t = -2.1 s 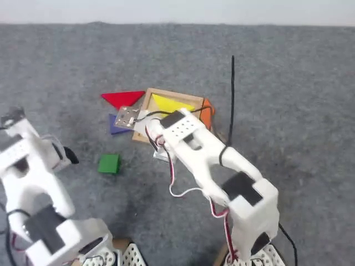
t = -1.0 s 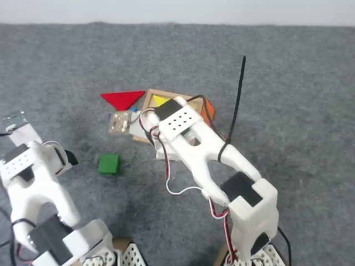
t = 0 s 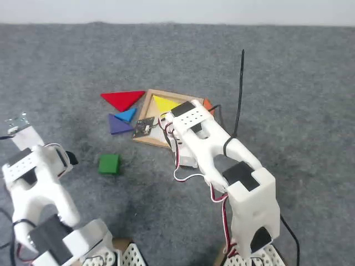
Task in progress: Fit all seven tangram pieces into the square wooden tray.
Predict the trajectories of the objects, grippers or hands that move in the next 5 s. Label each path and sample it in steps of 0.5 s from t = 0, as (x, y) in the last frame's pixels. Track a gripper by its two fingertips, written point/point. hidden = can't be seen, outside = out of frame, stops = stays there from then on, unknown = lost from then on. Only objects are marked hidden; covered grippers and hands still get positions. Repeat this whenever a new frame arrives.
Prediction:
square wooden tray: (170, 120) (172, 127) (174, 135) (176, 140) stops
large yellow triangle: (172, 108) (174, 115) (175, 123) (176, 128) stops
small blue triangle: (127, 115) (127, 115) (127, 115) (127, 115) (127, 115) (127, 115) (129, 116) (130, 117) (131, 117) (134, 118) (135, 119)
medium purple triangle: (118, 126) (118, 126) (118, 126) (118, 126) (118, 126) (118, 126) (119, 125) (120, 125) (119, 124) (119, 135) (119, 138)
orange parallelogram: (208, 114) (212, 114) (216, 115) (219, 115) hidden (219, 115) stops
left gripper: (78, 164)/(58, 167) (79, 160)/(59, 165) (79, 156)/(60, 163) (84, 137)/(63, 145) (101, 118)/(81, 117) (122, 117)/(105, 99) (122, 115)/(109, 97) (122, 117)/(110, 97) (122, 115)/(108, 98) (119, 127)/(99, 108) (111, 109)/(93, 109)
right gripper: (179, 150)/(181, 143) (184, 149)/(187, 142) (190, 148)/(193, 141) (194, 144)/(199, 138) (206, 147)/(211, 141) (223, 156)/(229, 151) stops

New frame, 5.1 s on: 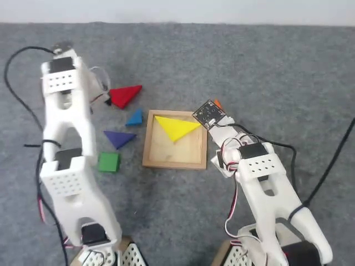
square wooden tray: (175, 139) (175, 139) (175, 139) (175, 139) (175, 139) (177, 144) (179, 149) stops
large yellow triangle: (176, 127) (176, 127) (176, 127) (176, 127) (176, 127) (176, 131) (175, 135) stops
large red triangle: (120, 95) (120, 95) (120, 95) (123, 104) (124, 108) (123, 111) (121, 115) (121, 116) stops
small blue triangle: (135, 119) (135, 119) (135, 119) (136, 119) (137, 120) (134, 125) (130, 129) (133, 129) stops
left gripper: (110, 104)/(92, 108) (122, 88)/(102, 101) (124, 72)/(104, 96) (125, 83)/(106, 104) (131, 96)/(111, 111) (140, 109)/(119, 114) (149, 122)/(126, 117) (140, 123)/(117, 118) (136, 118)/(112, 118) (134, 112)/(108, 118) (132, 108)/(104, 118)

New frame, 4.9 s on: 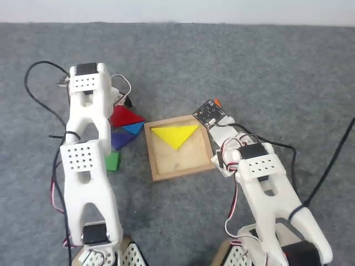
large red triangle: (120, 117) (119, 121) (118, 124) (118, 126) (118, 125) (118, 123) (116, 124) (116, 125) (117, 125) (118, 125) (113, 125)
small blue triangle: (134, 127) (134, 130) (134, 132) (134, 132) (134, 133) (134, 134) (134, 136) stops
medium purple triangle: (119, 139) (119, 142) (118, 145) (118, 146) stops
left gripper: (131, 107)/(104, 117) (132, 113)/(103, 120) (132, 119)/(102, 123) (133, 121)/(101, 125) (132, 120)/(102, 124) (129, 118)/(102, 122) (126, 123)/(100, 123) (129, 120)/(100, 124) (133, 118)/(102, 125) (132, 120)/(103, 125) (130, 123)/(99, 125)

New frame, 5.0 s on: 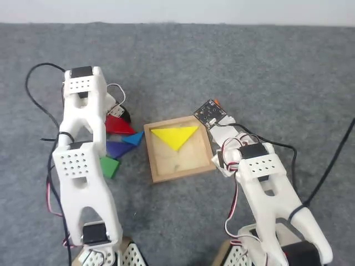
square wooden tray: (178, 149) (178, 149) (178, 149) (178, 149) (178, 149) (178, 149) (178, 149) (178, 149) (179, 149) (182, 149) (192, 151)
large yellow triangle: (175, 135) (175, 135) (175, 135) (175, 135) (175, 135) (175, 135) (175, 135) (175, 135) (176, 135) (179, 136) (191, 138)
large red triangle: (113, 125) (110, 126) (110, 126) (110, 126) (111, 125) (112, 124) (113, 122) (114, 121) (127, 121) (141, 121) (156, 122)
small blue triangle: (134, 139) (134, 139) (135, 139) (135, 139) (135, 139) (135, 139) (135, 139) (135, 139) (139, 146) (143, 151) (145, 152)
orange parallelogram: (219, 114) (219, 114) (219, 114) (219, 114) (219, 114) (219, 114) (219, 114) (219, 114) (219, 114) (221, 114) (231, 116)
left gripper: (130, 123)/(99, 125) (131, 129)/(96, 127) (129, 129)/(95, 127) (129, 128)/(96, 127) (127, 126)/(97, 127) (124, 124)/(98, 127) (121, 123)/(99, 126) (118, 122)/(101, 125) (129, 120)/(115, 122) (140, 119)/(129, 120) (155, 120)/(144, 120)

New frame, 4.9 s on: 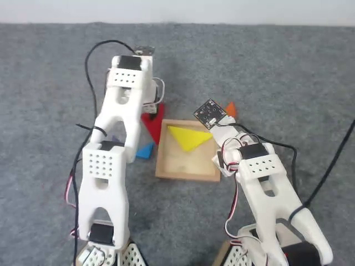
square wooden tray: (190, 150) (201, 154) (214, 159) (224, 165) (228, 167) stops
large yellow triangle: (189, 137) (201, 141) (215, 146) (229, 149) (235, 151) stops
large red triangle: (154, 122) (166, 124) (183, 129) (198, 135) (204, 138) (204, 140) (200, 139) (206, 146) (211, 155) (208, 158) (208, 158)
left gripper: (153, 120)/(141, 120) (165, 122)/(154, 121) (181, 126)/(171, 124) (202, 134)/(192, 130) (210, 138)/(201, 133) (211, 140)/(201, 135) (206, 140)/(198, 136) (212, 150)/(203, 146) (216, 157)/(208, 153) (214, 157)/(205, 154) (227, 169)/(206, 155)
right gripper: (224, 156)/(229, 150) (221, 162)/(227, 156) (239, 155)/(247, 152) (240, 147)/(248, 145) (252, 149)/(260, 148) (271, 157)/(279, 158) (283, 165)/(291, 166) (291, 172)/(299, 174) (293, 174)/(301, 177) (292, 173)/(300, 176) (290, 173)/(298, 174)

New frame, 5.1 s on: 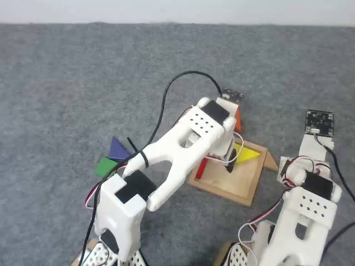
square wooden tray: (228, 167) (228, 167) (228, 167) (228, 167) (228, 167) (226, 166) (207, 168) (186, 163) (168, 159) stops
large yellow triangle: (235, 151) (235, 151) (235, 151) (235, 151) (235, 151) (233, 151) (211, 151) (186, 146) (165, 142) stops
large red triangle: (208, 158) (210, 159) (212, 160) (212, 161) (212, 161) (211, 160) (191, 165) (169, 162) (151, 159) stops
small blue triangle: (145, 152) (145, 152) (145, 152) (145, 152) (145, 152) (145, 152) (145, 152) (137, 151) (130, 150) (126, 150) (126, 150)
medium purple triangle: (118, 151) (118, 151) (118, 151) (118, 151) (118, 151) (118, 151) (118, 151) (115, 151) (111, 151) stops
left gripper: (230, 172)/(206, 156) (236, 176)/(211, 159) (222, 167)/(194, 153) (142, 127)/(106, 128) (124, 161)/(88, 166) (123, 166)/(89, 170) (119, 166)/(84, 172) stops
right gripper: (290, 172)/(297, 174) (290, 172)/(297, 174) (284, 173)/(292, 174) (262, 173)/(270, 173) (263, 174)/(271, 176) (257, 170)/(265, 170) (242, 169)/(250, 168) (218, 159)/(226, 158) (199, 151)/(207, 149) (206, 148)/(213, 145) (245, 141)/(252, 139)

